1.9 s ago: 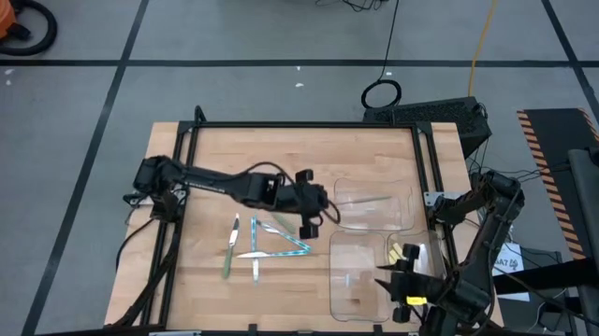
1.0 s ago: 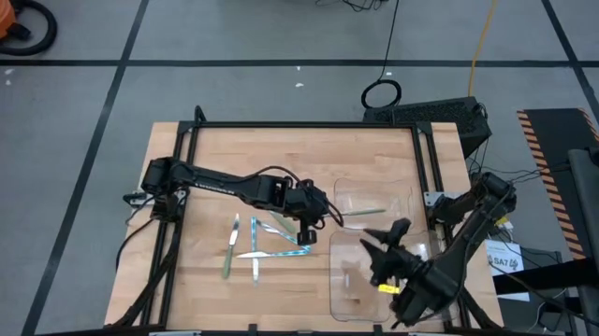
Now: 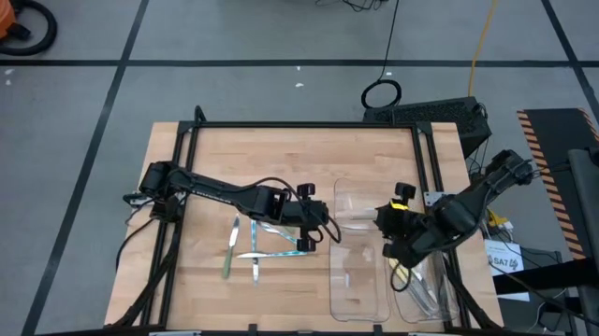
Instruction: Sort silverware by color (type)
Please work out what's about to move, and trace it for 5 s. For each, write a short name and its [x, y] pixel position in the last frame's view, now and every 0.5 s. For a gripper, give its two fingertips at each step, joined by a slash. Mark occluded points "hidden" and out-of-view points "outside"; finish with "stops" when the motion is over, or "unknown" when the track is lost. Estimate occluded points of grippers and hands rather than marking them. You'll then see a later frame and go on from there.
green-handled knife: [360, 215] [360, 215] [361, 214] [371, 211] [381, 207] [373, 206] [369, 204] stops
robot's left gripper: [324, 218]/[324, 218] [325, 216]/[325, 217] [324, 216]/[324, 217] [316, 210]/[317, 221] [297, 228]/[297, 239] [296, 241]/[296, 252] [292, 255]/[291, 266] [285, 260]/[282, 270] [291, 263]/[289, 273] [294, 250]/[294, 260] [293, 249]/[293, 258]
robot's right gripper: [372, 220]/[375, 209] [369, 223]/[371, 213] [370, 218]/[370, 217] [380, 211]/[381, 209] [392, 210]/[392, 209] [395, 212]/[395, 209] [392, 211]/[394, 202] [366, 238]/[368, 227] [360, 259]/[360, 247] stops

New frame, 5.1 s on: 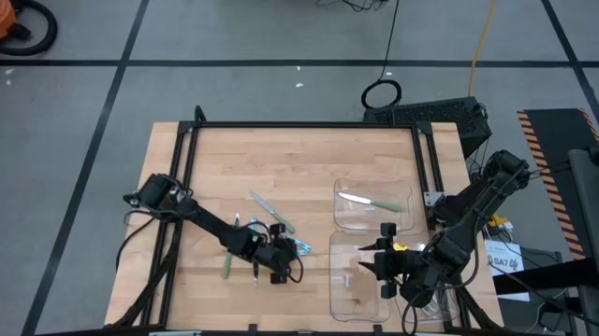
blue patterned knife: [273, 254] [273, 255] [274, 253] [283, 254] [294, 254] [310, 258] [327, 261] [335, 270] [336, 270] [343, 266] [346, 270]
robot's left gripper: [294, 251]/[294, 258] [295, 253]/[295, 256] [298, 250]/[298, 253] [301, 250]/[301, 253] [315, 254]/[315, 257] [330, 262]/[329, 265] [340, 287]/[338, 287] [343, 295]/[341, 294] [342, 297]/[340, 297] [349, 291]/[345, 292] [354, 295]/[350, 296]
robot's right gripper: [358, 262]/[358, 250] [357, 261]/[357, 249] [357, 260]/[357, 249] [357, 261]/[357, 249] [357, 260]/[358, 249] [369, 254]/[370, 242] stops

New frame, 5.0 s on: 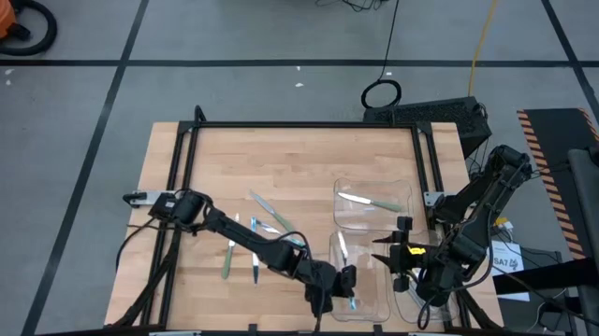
blue patterned knife: [346, 270] [353, 274] [360, 278] stops
robot's left gripper: [354, 295]/[350, 296] [361, 288]/[350, 296] [338, 280]/[328, 294] [304, 256]/[296, 271] [291, 233]/[285, 248] [271, 201]/[270, 216] [261, 197]/[261, 211] stops
robot's right gripper: [371, 254]/[372, 242] [371, 254]/[372, 242] [370, 253]/[371, 241] [368, 256]/[370, 244] [366, 260]/[367, 248] [318, 238]/[321, 226] [294, 220]/[296, 210] [288, 232]/[290, 223] [286, 231]/[288, 222] [286, 228]/[287, 219] [291, 225]/[293, 217]

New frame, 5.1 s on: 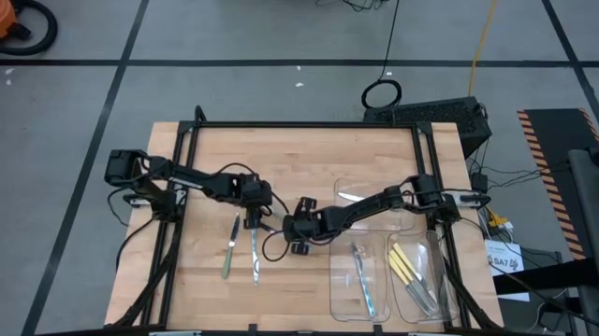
green-handled knife: [274, 212] [277, 214] [279, 215] [279, 216] [278, 217] [280, 220] [288, 223] [296, 225] [305, 227] [315, 229] [325, 230]
robot's left gripper: [262, 199]/[262, 212] [265, 203]/[264, 216] [268, 204]/[266, 217] [266, 203]/[265, 217] [262, 201]/[262, 215] [259, 200]/[259, 214] [255, 196]/[257, 210] [264, 203]/[264, 219] [277, 217]/[275, 234] [290, 215]/[289, 231] [304, 218]/[302, 233]
robot's right gripper: [292, 223]/[293, 217] [295, 219]/[295, 217] [296, 218]/[296, 217] [296, 218]/[296, 217] [298, 220]/[298, 219] [300, 221]/[300, 220] [300, 223]/[300, 222] [312, 226]/[312, 225] [327, 229]/[328, 228] stops

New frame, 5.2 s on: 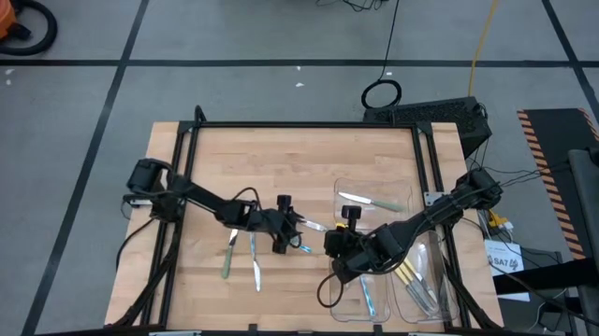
green-handled knife: [328, 231] [328, 231] [328, 231] [306, 235] [284, 239] [261, 244] [261, 244] [261, 244] [263, 243] [269, 241] [273, 235]
blue patterned knife: [284, 237] [284, 237] [284, 237] [273, 244] [263, 251] [253, 258] [253, 257] [254, 257] [257, 257] [270, 258] [272, 258]
robot's left gripper: [303, 218]/[302, 233] [302, 211]/[301, 225] [302, 213]/[301, 223] [303, 218]/[303, 220] [287, 213]/[287, 214] [265, 214]/[265, 215] [260, 224]/[260, 225] [253, 246]/[252, 246] [256, 254]/[255, 254] [271, 247]/[271, 248] [275, 243]/[275, 243]
robot's right gripper: [328, 230]/[328, 230] [328, 230]/[328, 230] [328, 230]/[328, 230] [328, 230]/[328, 230] [328, 230]/[328, 230] [309, 230]/[309, 230] [307, 236]/[307, 236] [316, 254]/[316, 254] [316, 254]/[316, 253] [316, 253]/[316, 253] [298, 254]/[298, 253]

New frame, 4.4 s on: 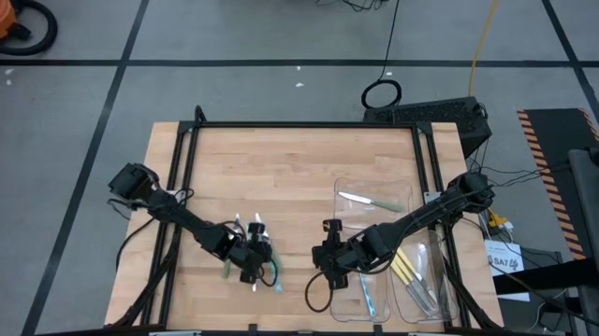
green-handled knife: [269, 243] [272, 236] [276, 230] [273, 227] [265, 226] [258, 230] [258, 231] [259, 232] stops
robot's left gripper: [269, 254]/[269, 255] [274, 244]/[274, 245] [283, 233]/[283, 233] [264, 221]/[263, 221] [266, 215]/[266, 216] [266, 214]/[266, 218] [267, 220]/[267, 226] [267, 220]/[267, 226] [267, 222]/[267, 228] [266, 225]/[265, 231] [265, 227]/[265, 233]
robot's right gripper: [316, 253]/[316, 253] [303, 250]/[303, 249] [292, 244]/[294, 238] [292, 244]/[296, 232] [296, 242]/[299, 231] [299, 237]/[299, 236] [300, 237]/[301, 236] [306, 243]/[309, 232] [308, 243]/[310, 234] [309, 238]/[309, 238] [308, 237]/[308, 236]

